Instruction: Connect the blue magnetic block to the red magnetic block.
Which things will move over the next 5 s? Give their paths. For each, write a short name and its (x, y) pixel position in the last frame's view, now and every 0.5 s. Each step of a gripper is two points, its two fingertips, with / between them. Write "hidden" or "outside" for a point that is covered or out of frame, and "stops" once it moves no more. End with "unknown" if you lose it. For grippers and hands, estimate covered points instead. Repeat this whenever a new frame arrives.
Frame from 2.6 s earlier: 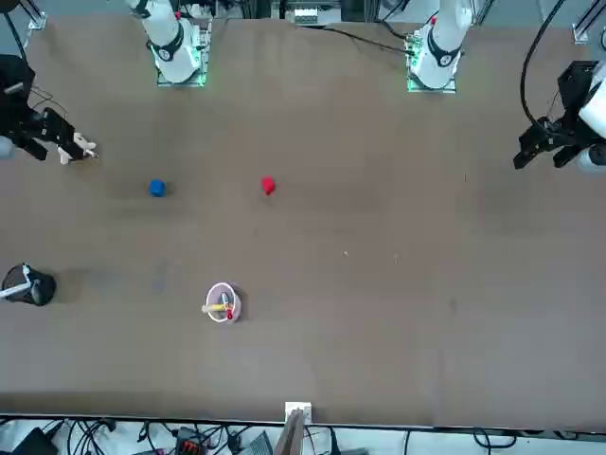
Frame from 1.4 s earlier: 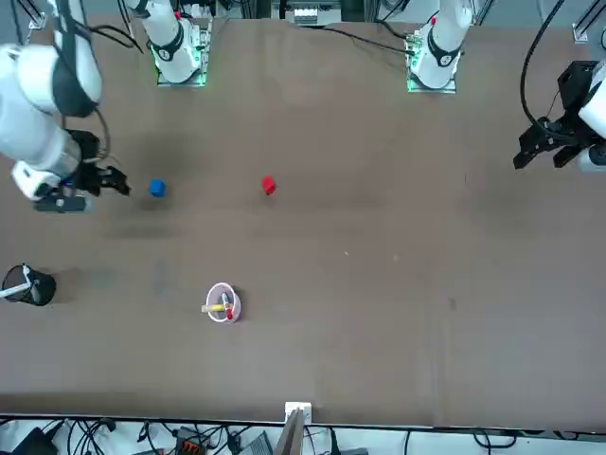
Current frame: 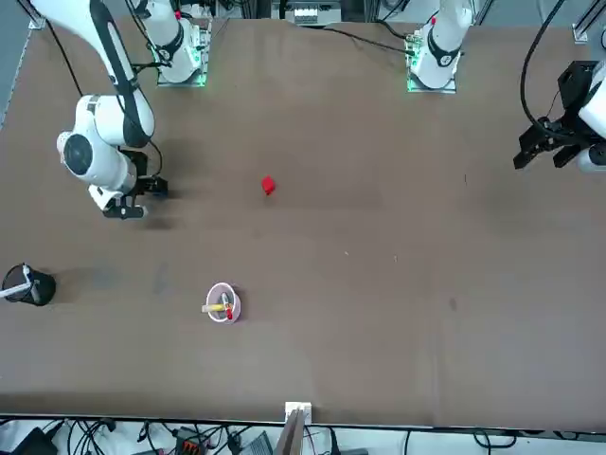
blue magnetic block: (157, 188) hidden hidden hidden (153, 208) (156, 216) stops
left gripper: (168, 190)/(145, 191) (168, 190)/(147, 191) (168, 190)/(149, 191) (165, 195)/(150, 195) (159, 208)/(146, 208) (164, 217)/(150, 217) (165, 217)/(144, 217) (153, 205)/(127, 206) (142, 188)/(112, 189) (135, 183)/(104, 183) (128, 182)/(97, 182)

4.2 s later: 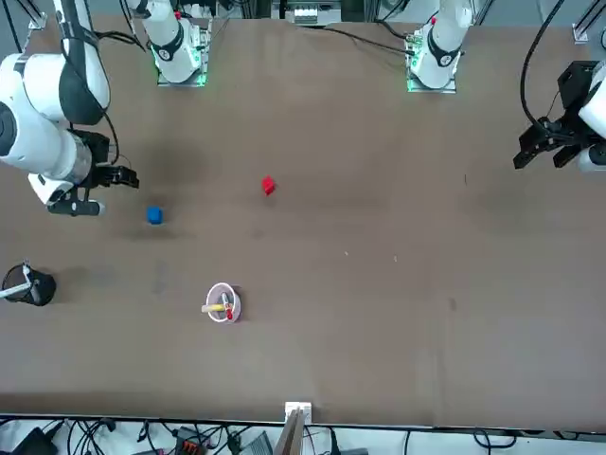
left gripper: (138, 184)/(108, 184) (131, 183)/(100, 183) (126, 183)/(95, 183) (107, 181)/(72, 179) (120, 161)/(82, 166) (196, 159)/(165, 168) (271, 157)/(248, 171) (278, 172)/(256, 185) (278, 177)/(258, 191) stops

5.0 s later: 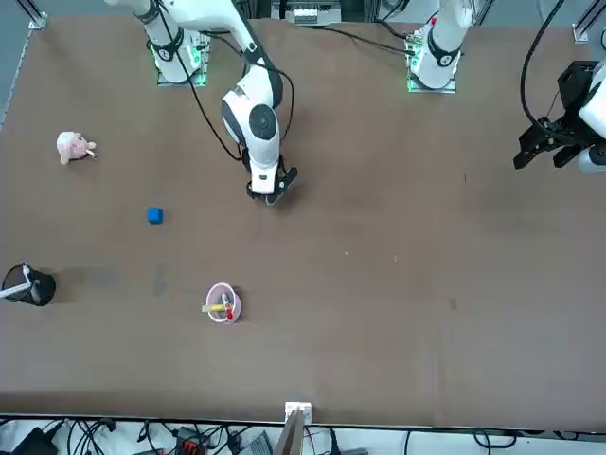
red magnetic block: hidden hidden hidden (262, 185) (237, 198) (203, 216) (184, 221) (174, 218) (167, 213) stops
left gripper: (276, 179)/(259, 191) (274, 180)/(262, 190) (274, 180)/(262, 190) (271, 184)/(257, 186) (241, 195)/(233, 201) (204, 209)/(202, 223) (184, 213)/(183, 230) (175, 209)/(174, 226) (168, 205)/(168, 222) (166, 202)/(166, 225) (163, 200)/(164, 230)

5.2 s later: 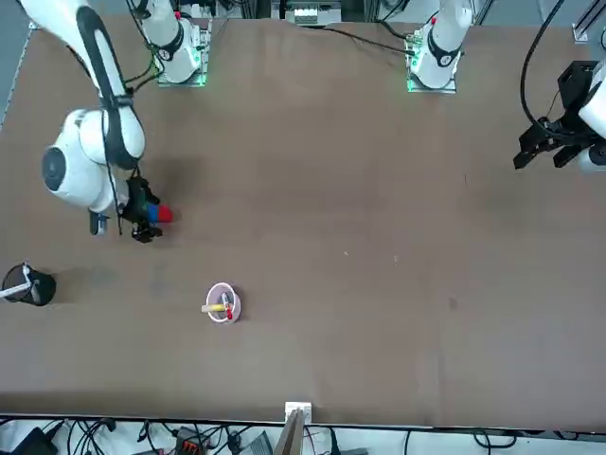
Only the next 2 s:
left gripper: (158, 201)/(160, 232) (131, 195)/(142, 227) (88, 194)/(111, 215) (53, 182)/(86, 186) (38, 173)/(76, 169)

